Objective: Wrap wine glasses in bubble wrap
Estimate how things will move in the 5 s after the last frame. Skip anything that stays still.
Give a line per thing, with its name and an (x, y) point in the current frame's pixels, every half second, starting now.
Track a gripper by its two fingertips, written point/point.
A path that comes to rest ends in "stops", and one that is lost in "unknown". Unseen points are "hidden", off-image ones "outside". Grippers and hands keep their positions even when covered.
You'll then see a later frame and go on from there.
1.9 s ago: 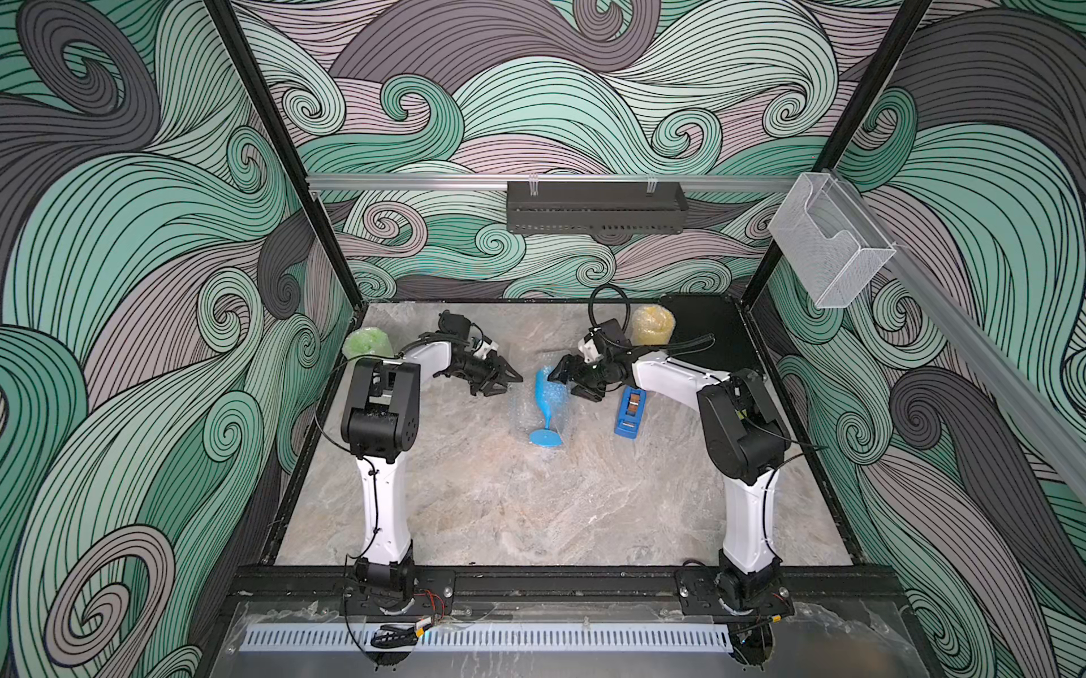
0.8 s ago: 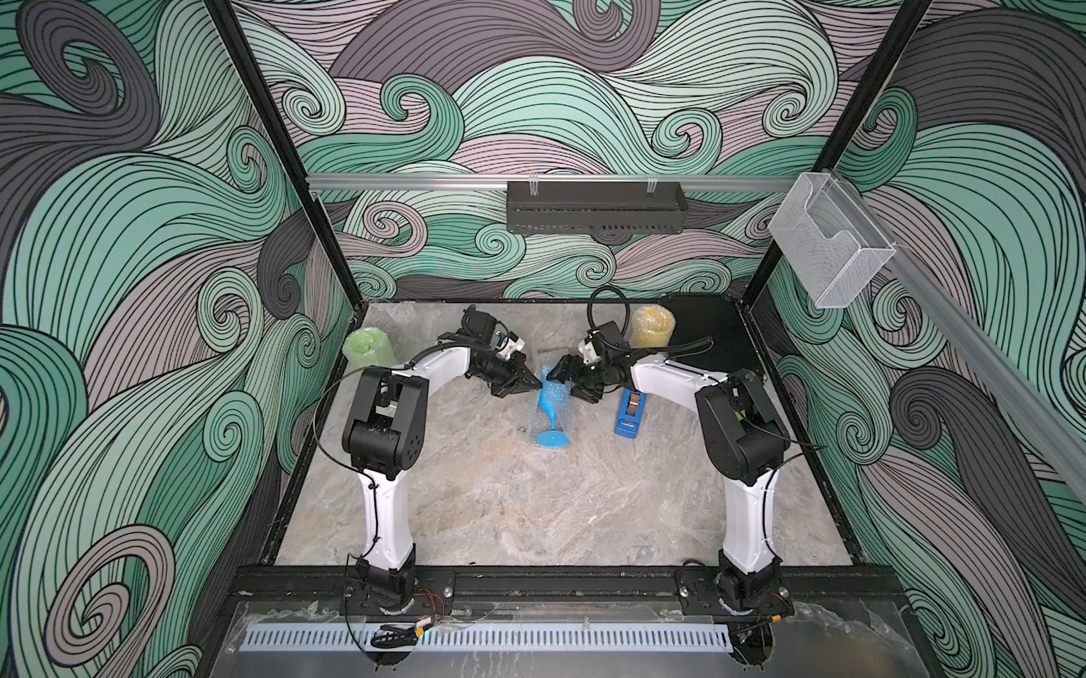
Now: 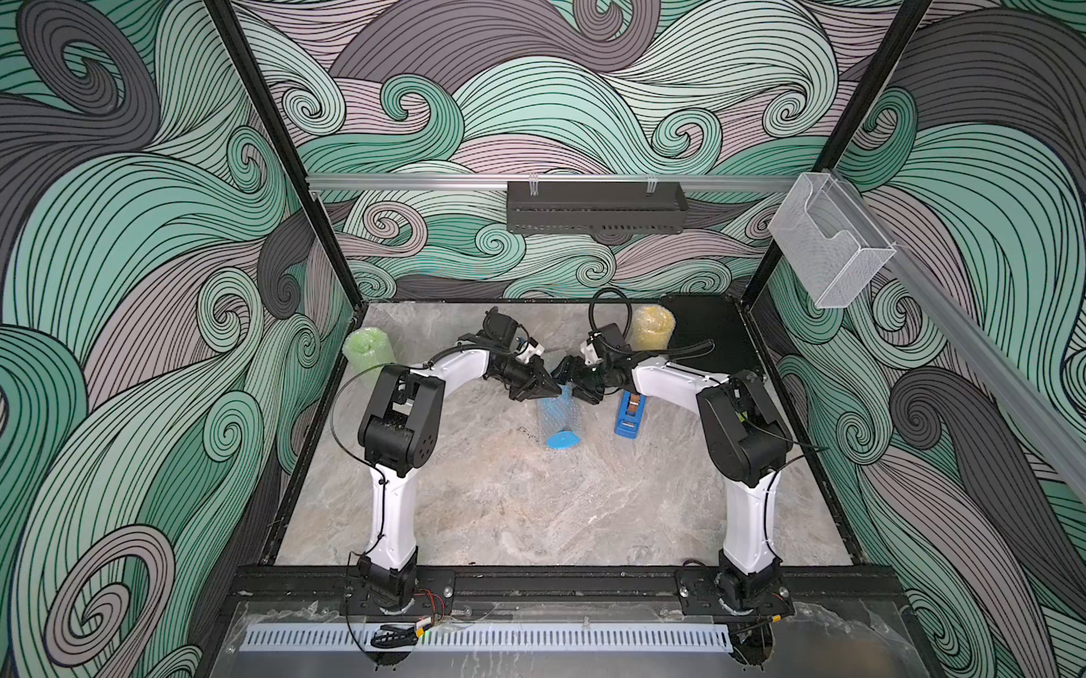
blue wine glass: (558, 407) (560, 407) (560, 407) (560, 407) (560, 407) (559, 407) (558, 408) (555, 424) (553, 427) stops
clear bubble wrap sheet: (557, 398) (558, 398) (558, 398) (558, 398) (558, 398) (558, 398) (557, 398) (553, 414) (551, 417) stops
robot's left gripper: (558, 394)/(561, 391) (560, 398)/(563, 395) (559, 399)/(563, 395) (559, 397)/(564, 394) (559, 397)/(565, 393) (560, 398)/(566, 394) (560, 398)/(573, 389) (532, 405)/(555, 396) (520, 411)/(545, 401) (517, 414)/(536, 407) (520, 406)/(543, 397)
robot's right gripper: (550, 379)/(570, 393) (551, 379)/(574, 394) (551, 376)/(577, 390) (562, 388)/(583, 398) (563, 403)/(576, 409) (564, 409)/(566, 409) (564, 411)/(564, 411) (564, 431)/(565, 431) (560, 436)/(561, 436) stops

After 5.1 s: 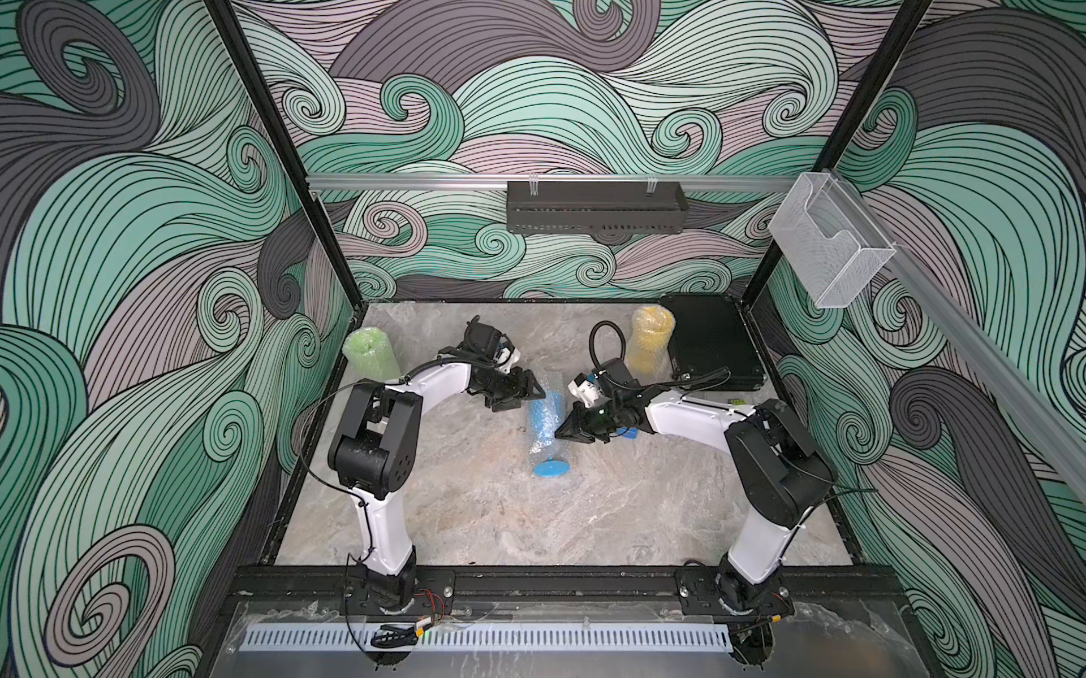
robot's right gripper: (556, 436)/(557, 436) (555, 437)/(555, 437) (556, 437)/(558, 438) (613, 403)/(625, 410) (632, 415)/(639, 421) (628, 410)/(633, 416) (626, 410)/(631, 416) (629, 416)/(630, 418) (626, 415)/(626, 416) (626, 409)/(626, 410) (627, 403)/(627, 403)

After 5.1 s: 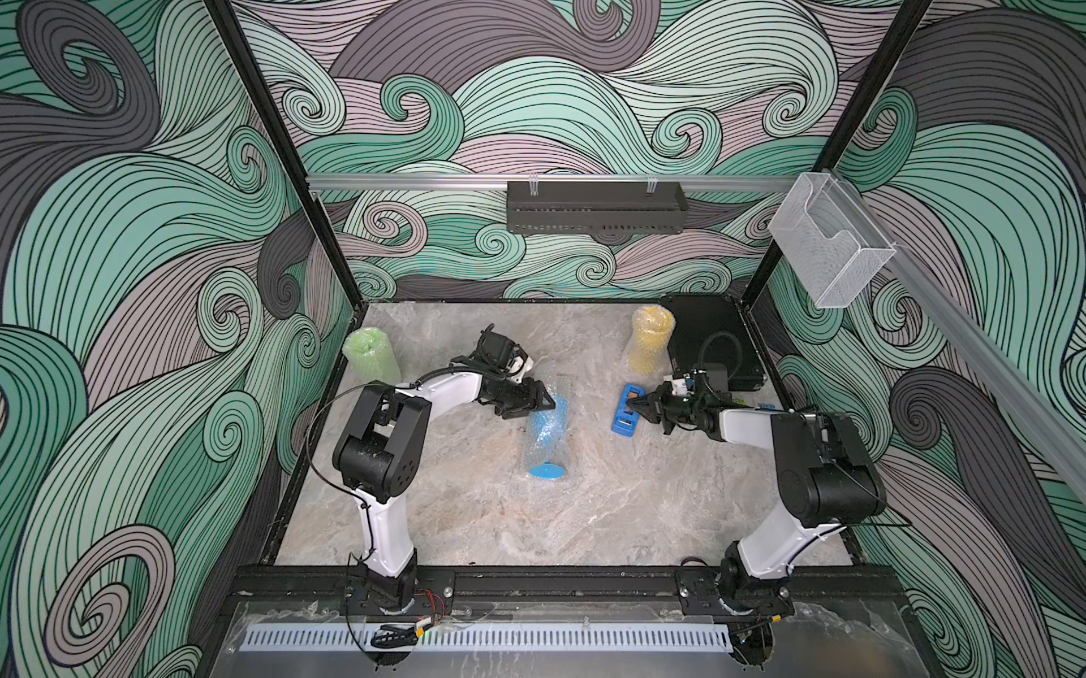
robot's right gripper: (628, 402)/(628, 403) (628, 397)/(628, 397) (626, 397)/(626, 398) (627, 395)/(627, 396) (627, 397)/(627, 397) (625, 397)/(625, 397) (625, 403)/(625, 404) (618, 434)/(618, 435) (613, 438)/(613, 439) (621, 408)/(621, 408) (624, 398)/(624, 399)

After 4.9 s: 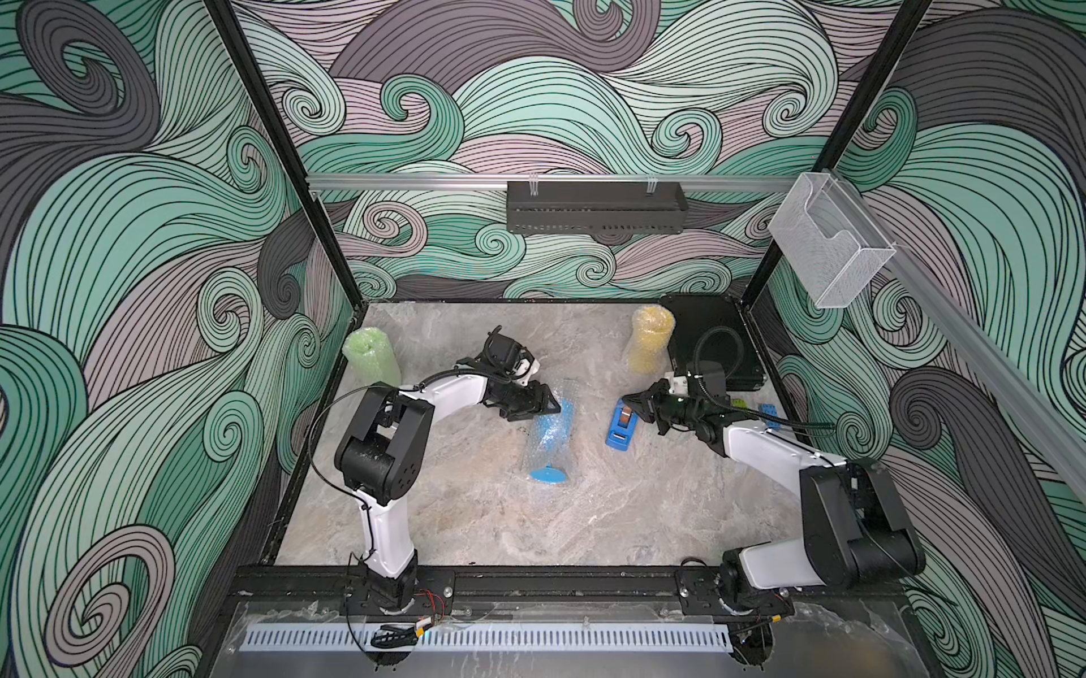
robot's right gripper: (623, 399)/(623, 399) (624, 405)/(624, 406) (622, 400)/(622, 401) (611, 447)/(612, 448) (609, 450)/(609, 450) (610, 451)/(610, 451) (579, 422)/(579, 422) (564, 425)/(564, 425) stops

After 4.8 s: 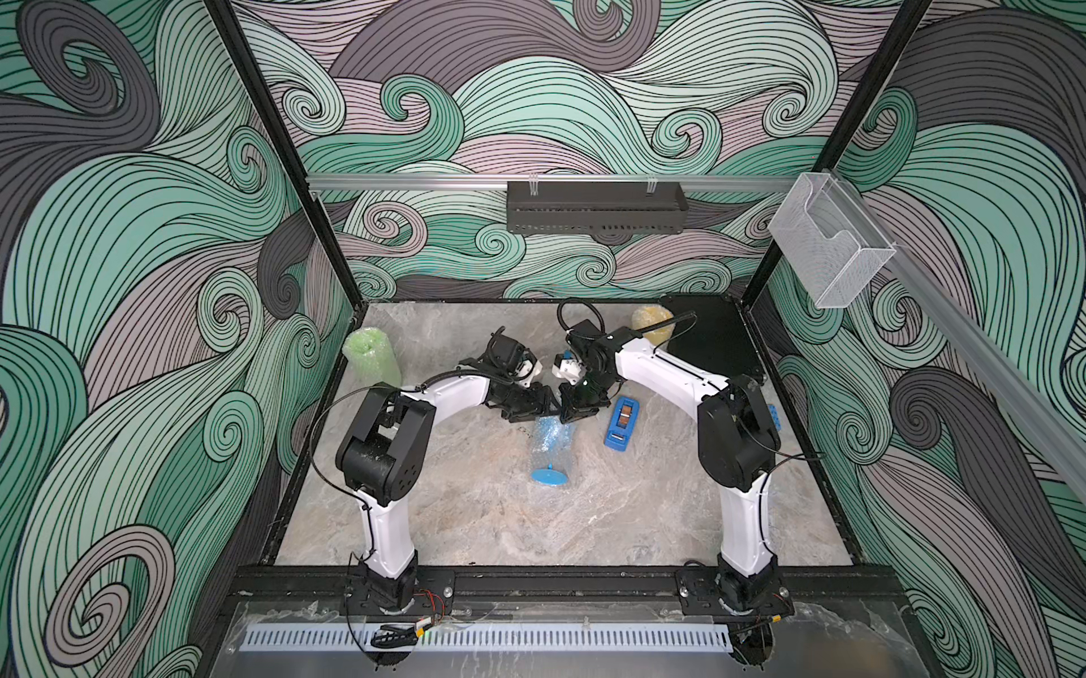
robot's right gripper: (562, 421)/(567, 421) (561, 424)/(570, 423) (573, 429)/(585, 426) (564, 422)/(564, 422) (564, 427)/(565, 426) (567, 433)/(568, 433) (571, 436)/(571, 436) (563, 422)/(564, 422) (571, 422)/(582, 423) (574, 415)/(596, 422) (560, 439)/(589, 447)

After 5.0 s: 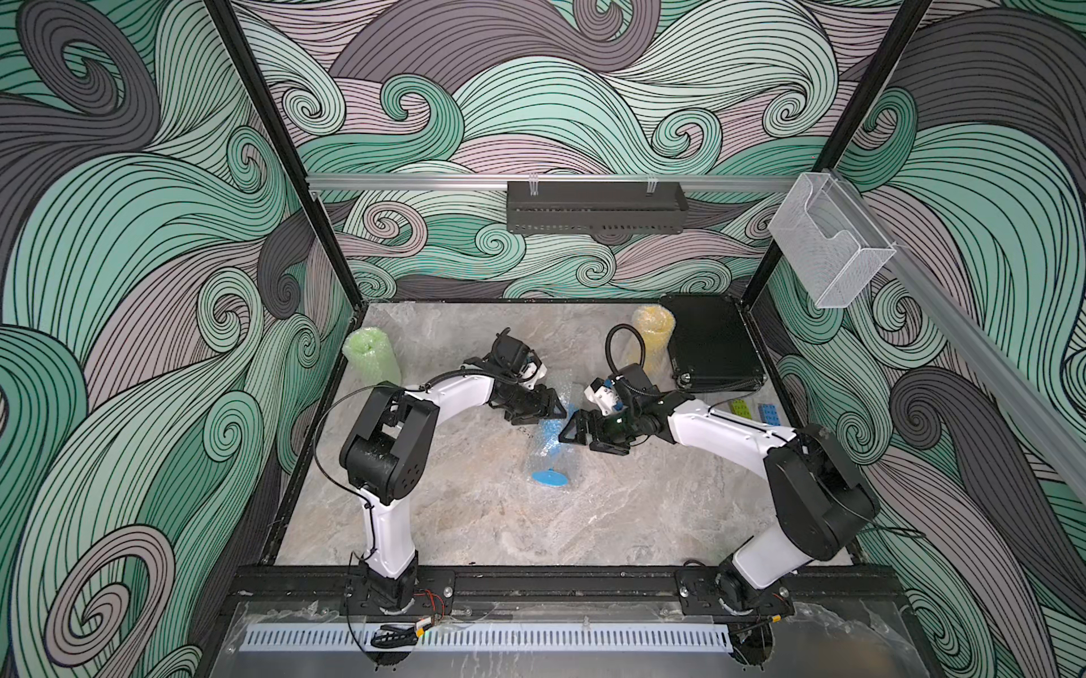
blue wine glass: (553, 441) (553, 441) (551, 441) (556, 428) (558, 404) (558, 394) (557, 395) (555, 403) stops
clear bubble wrap sheet: (553, 434) (553, 434) (551, 434) (557, 418) (560, 392) (560, 383) (558, 385) (557, 393) stops
robot's left gripper: (541, 421)/(564, 416) (541, 421)/(564, 416) (539, 424)/(565, 418) (520, 393)/(549, 384) (514, 378)/(535, 367) (524, 383)/(539, 369) (524, 379)/(539, 364) (527, 387)/(543, 372) (525, 387)/(541, 372) (517, 386)/(534, 370) (533, 387)/(549, 371)
robot's right gripper: (560, 439)/(589, 447) (544, 454)/(569, 460) (554, 456)/(564, 459) (558, 451)/(559, 451) (559, 420)/(560, 420) (560, 409)/(561, 408) (560, 413)/(560, 412) (558, 421)/(559, 420) stops

